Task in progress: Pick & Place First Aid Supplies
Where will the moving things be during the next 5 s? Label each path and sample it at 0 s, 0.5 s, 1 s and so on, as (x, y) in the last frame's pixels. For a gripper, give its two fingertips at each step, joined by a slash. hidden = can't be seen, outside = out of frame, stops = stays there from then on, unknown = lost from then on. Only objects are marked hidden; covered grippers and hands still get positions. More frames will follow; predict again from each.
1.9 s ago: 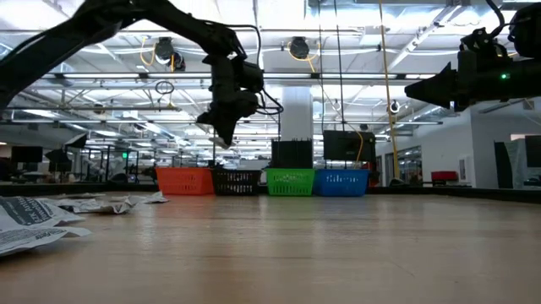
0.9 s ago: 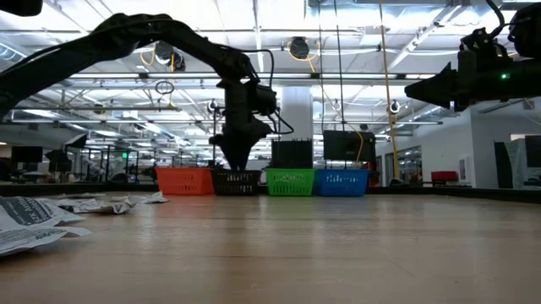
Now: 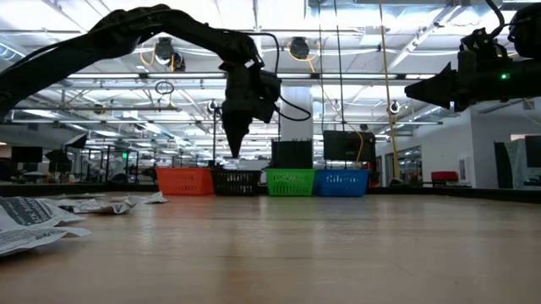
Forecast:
white first aid packet: (30, 240) (30, 240) (30, 240) (30, 240) (30, 240) (27, 242) (17, 244) (35, 204) (126, 111) (197, 97) (214, 126)
robot's left gripper: (235, 157)/(234, 154) (256, 135)/(252, 132) (272, 115)/(262, 110) (252, 90)/(229, 82) (176, 98)/(132, 86) (96, 163)/(32, 157) (12, 260)/outside outside (158, 94)/(157, 94) (198, 106)/(198, 106) (213, 130)/(213, 130)

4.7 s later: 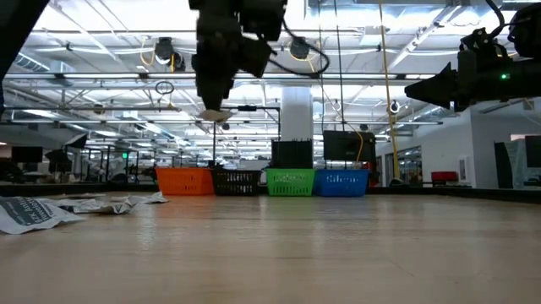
white first aid packet: (216, 116) (213, 133) (215, 140) (228, 155) (232, 168) hidden hidden hidden hidden hidden hidden
robot's left gripper: (212, 118)/(212, 118) (210, 134)/(210, 134) (215, 141)/(215, 141) (227, 155)/(228, 155) (230, 170)/(232, 169) (225, 160)/(235, 158) (222, 150)/(232, 148) (196, 146)/(194, 140) (157, 137)/(139, 129) (148, 170)/(122, 165) (153, 210)/(122, 215)

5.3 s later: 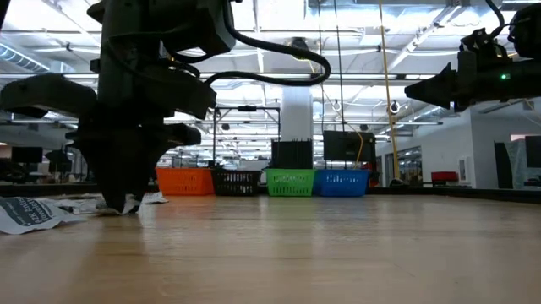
white first aid packet: (113, 205) (140, 160) (144, 134) (165, 122) (212, 134) (226, 145) (231, 165) hidden hidden hidden hidden
robot's left gripper: (139, 219)/(127, 220) (145, 165)/(144, 165) (142, 128)/(142, 127) (167, 134)/(167, 134) (216, 137)/(216, 137) (226, 154)/(226, 154) (229, 167)/(233, 167) (230, 146)/(235, 144) (233, 135)/(228, 131) (195, 140)/(182, 136) (132, 144)/(101, 136)

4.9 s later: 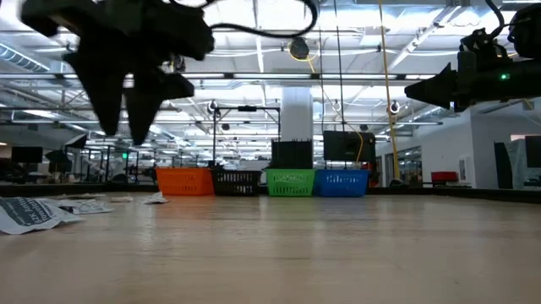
white first aid packet: (29, 215) (32, 215) (34, 215) (59, 182) (97, 125) (135, 69) (193, 103) (194, 122) (227, 136) (229, 156) (230, 167)
robot's left gripper: (142, 146)/(115, 139) (87, 158)/(52, 146) (68, 227)/(49, 232) (70, 217)/(69, 217) (111, 111)/(111, 111) (148, 81)/(148, 80) (197, 108)/(197, 108) (195, 126)/(195, 125) (227, 138)/(228, 138) (227, 161)/(228, 161) (226, 168)/(233, 167)

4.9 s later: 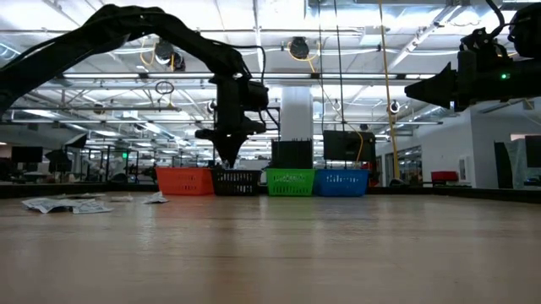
white first aid packet: hidden hidden hidden hidden hidden hidden hidden hidden hidden (20, 125) (113, 122)
robot's left gripper: (227, 168)/(231, 168) (224, 151)/(238, 148) (218, 144)/(234, 141) (175, 150)/(192, 144) (70, 154)/(88, 147) outside outside outside outside (51, 136)/(51, 136) (161, 120)/(161, 120)

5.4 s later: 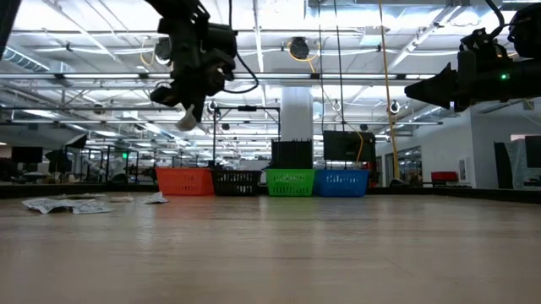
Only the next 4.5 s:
white first aid packet: (188, 119) (217, 133) (228, 149) (235, 166) hidden hidden hidden hidden hidden hidden
robot's left gripper: (198, 123)/(198, 123) (223, 136)/(223, 136) (235, 157)/(235, 157) (236, 161)/(243, 158) (235, 148)/(250, 142) (217, 143)/(233, 139) (169, 153)/(194, 149) (136, 169)/(167, 168) (145, 204)/(170, 206) (159, 207)/(162, 207)

